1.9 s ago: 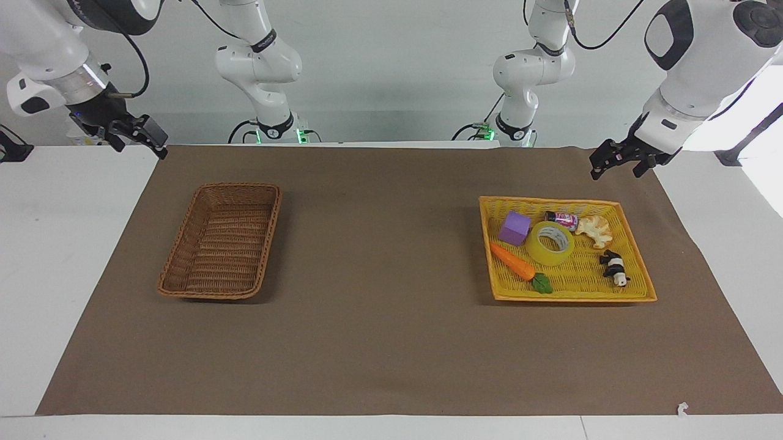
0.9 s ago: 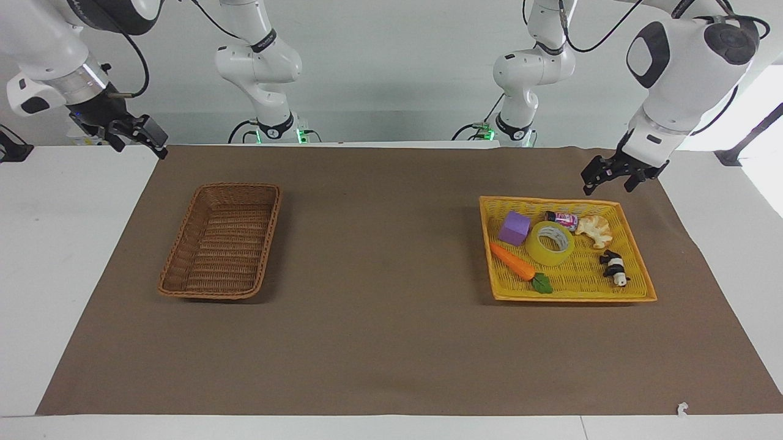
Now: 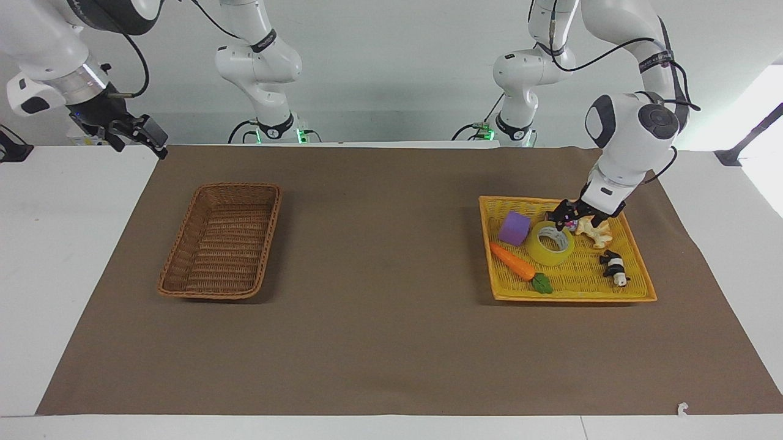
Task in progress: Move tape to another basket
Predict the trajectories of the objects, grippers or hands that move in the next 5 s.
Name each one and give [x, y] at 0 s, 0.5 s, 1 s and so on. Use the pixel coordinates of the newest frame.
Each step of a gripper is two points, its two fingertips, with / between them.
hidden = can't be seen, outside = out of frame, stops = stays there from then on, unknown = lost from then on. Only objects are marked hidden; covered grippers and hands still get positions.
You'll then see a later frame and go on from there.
yellow tape roll: [551, 243] [551, 243] [551, 243] [551, 243] [551, 243] [551, 243] [550, 244] [550, 246] [545, 243] [492, 232] [415, 210]
robot's left gripper: [561, 229]/[594, 225] [564, 231]/[596, 227] [562, 236]/[593, 232] [569, 242]/[592, 239] [567, 243]/[589, 239] [561, 245]/[582, 241] [555, 248]/[573, 245] [560, 249]/[567, 248] [571, 244]/[579, 243] [498, 235]/[505, 233] [429, 215]/[436, 213]

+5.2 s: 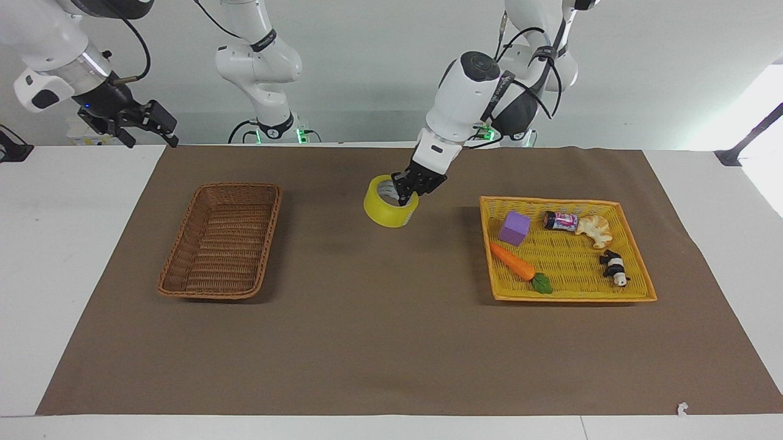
robot's right gripper: [132, 144]/[173, 144] [181, 148]/[211, 134] [241, 163]/[258, 138] [303, 190]/[318, 166] [336, 197]/[352, 175] [348, 197]/[365, 178] [353, 199]/[370, 179] [353, 200]/[370, 182] [360, 199]/[377, 181] stops

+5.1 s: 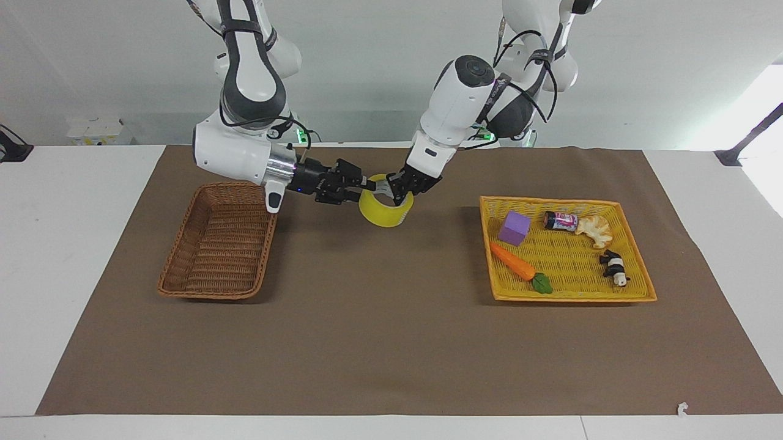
yellow tape roll: [385, 200] [387, 200] [383, 202] [358, 211] [302, 215] [249, 213] [235, 214] [231, 221] [224, 226] stops
robot's left gripper: [397, 205]/[405, 203] [398, 204]/[405, 203] [392, 204]/[410, 201] [402, 191]/[428, 187] [496, 186]/[527, 176] [598, 201]/[624, 189] [627, 200]/[657, 190] [630, 199]/[663, 191] [628, 199]/[661, 191] [611, 199]/[647, 193] [597, 183]/[635, 178]
robot's right gripper: [363, 199]/[375, 186] [364, 198]/[375, 187] [365, 198]/[375, 187] [340, 208]/[349, 199] [282, 210]/[289, 202] [225, 205]/[231, 197] [218, 212]/[225, 204] [216, 214]/[224, 207] [193, 215]/[211, 202] [178, 204]/[206, 190] [164, 170]/[202, 164]

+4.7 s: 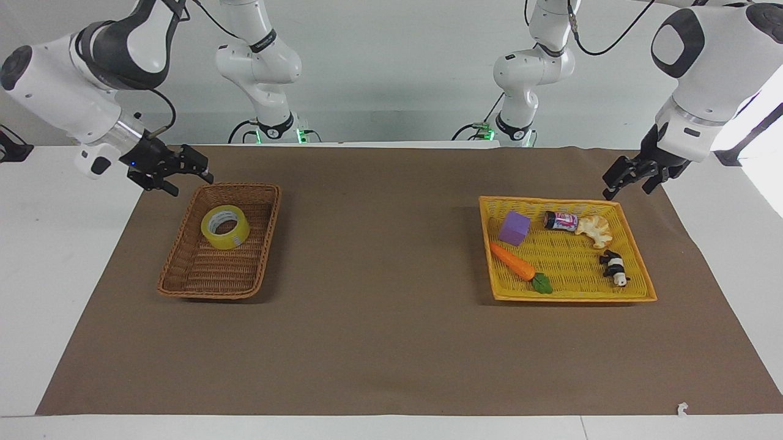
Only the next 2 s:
robot's left gripper: [610, 197]/[647, 190] [596, 179]/[634, 173] [601, 177]/[640, 169] [601, 176]/[640, 169] [592, 175]/[631, 171]
robot's right gripper: [178, 192]/[211, 181] [156, 162]/[195, 158] [145, 146]/[184, 148] [129, 156]/[171, 160] [125, 145]/[168, 149]

